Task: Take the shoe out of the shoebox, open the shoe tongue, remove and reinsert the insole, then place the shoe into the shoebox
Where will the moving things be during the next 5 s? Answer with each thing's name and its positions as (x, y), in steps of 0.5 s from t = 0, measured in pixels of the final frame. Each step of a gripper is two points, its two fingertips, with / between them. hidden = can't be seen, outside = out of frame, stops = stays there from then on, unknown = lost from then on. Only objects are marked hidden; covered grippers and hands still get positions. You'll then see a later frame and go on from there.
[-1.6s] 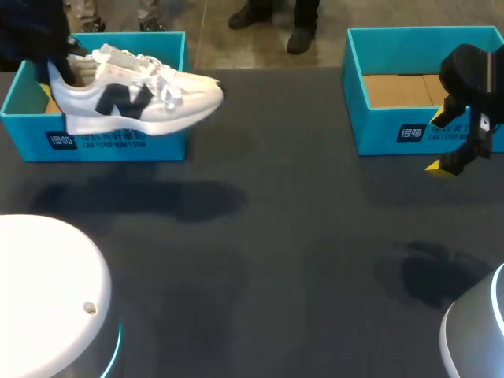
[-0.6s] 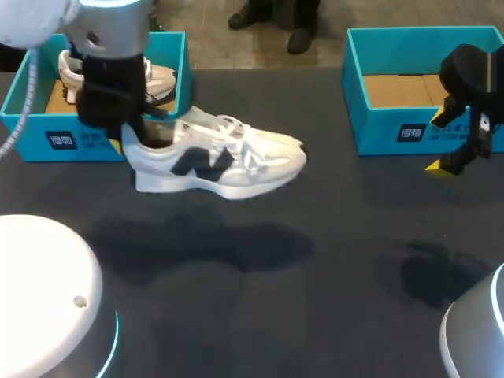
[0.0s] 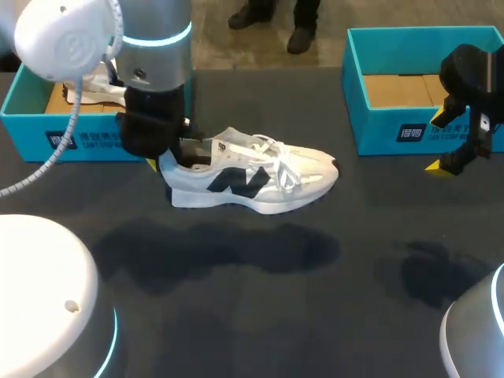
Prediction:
white sneaker with black logo: (248, 174) (253, 201) (257, 223) (259, 229) stops
black insole: (249, 178) (254, 204) (258, 226) (260, 230) stops
robot's left gripper: (167, 170)/(159, 168) (178, 197)/(171, 195) (186, 218)/(179, 217) (189, 226)/(182, 224) (208, 227)/(174, 221) (204, 205)/(162, 206) (196, 205)/(153, 207) (194, 190)/(152, 204) (182, 181)/(147, 207) (151, 181)/(126, 213) (132, 189)/(115, 224)

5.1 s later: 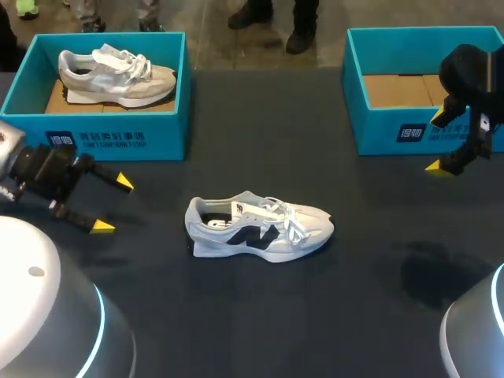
robot's left gripper: (130, 193)/(114, 228) (125, 199)/(114, 234) (126, 207)/(118, 242) (126, 204)/(119, 239) (156, 201)/(151, 236) (184, 202)/(179, 236) (184, 203)/(180, 238) (190, 209)/(184, 242) (204, 216)/(199, 249) (213, 216)/(209, 249) (215, 218)/(210, 248)

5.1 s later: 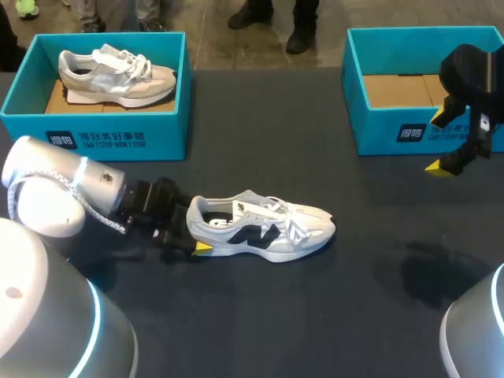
robot's right gripper: (432, 171)/(436, 129) (432, 171)/(436, 129) (407, 167)/(421, 129) (335, 163)/(369, 139) (286, 169)/(330, 152) (249, 180)/(293, 164) (233, 204)/(275, 188) (227, 206)/(268, 189) (233, 198)/(276, 188) (232, 202)/(274, 197) (226, 211)/(267, 205)

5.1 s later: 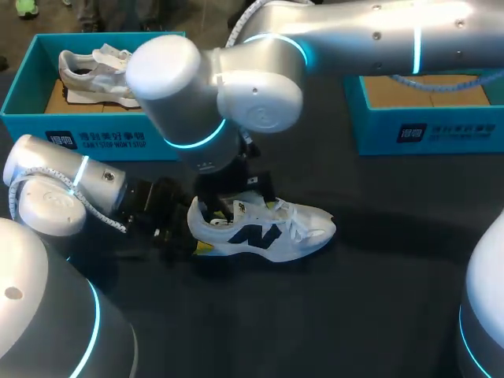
robot's right gripper: (227, 214)/(267, 206) (234, 220)/(272, 210) (245, 219)/(279, 206) (255, 208)/(268, 203) (273, 201)/(274, 200) (309, 197)/(311, 197) (318, 209)/(334, 208) (311, 217)/(340, 219) (283, 196)/(325, 192) (250, 184)/(289, 163) (239, 202)/(266, 168)

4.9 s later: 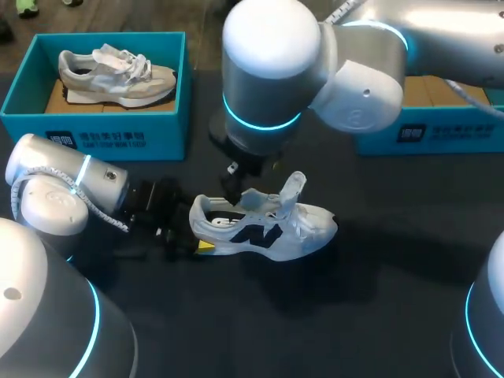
robot's right gripper: (237, 199)/(267, 168) (255, 196)/(261, 173) (261, 184)/(261, 183) (256, 191)/(256, 191) (249, 201)/(249, 201) (252, 212)/(252, 212) (255, 217)/(255, 216) (250, 226)/(251, 215) (250, 233)/(250, 223) (249, 232)/(249, 231) (250, 225)/(250, 225)

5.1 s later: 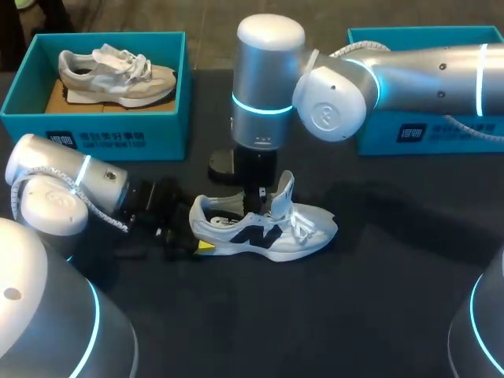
black insole: (263, 228) (264, 221) (259, 214) (248, 211) (236, 208) (236, 208) (236, 208) (232, 200) (223, 183) (216, 167) (215, 157)
robot's right gripper: (249, 221)/(249, 221) (256, 208)/(256, 208) (262, 196)/(262, 195) (245, 193)/(245, 192) (228, 193)/(227, 190) (236, 195)/(233, 185) (223, 197)/(221, 189) (216, 203)/(215, 197) (206, 184)/(206, 184) (192, 150)/(192, 149) (190, 146)/(189, 145)

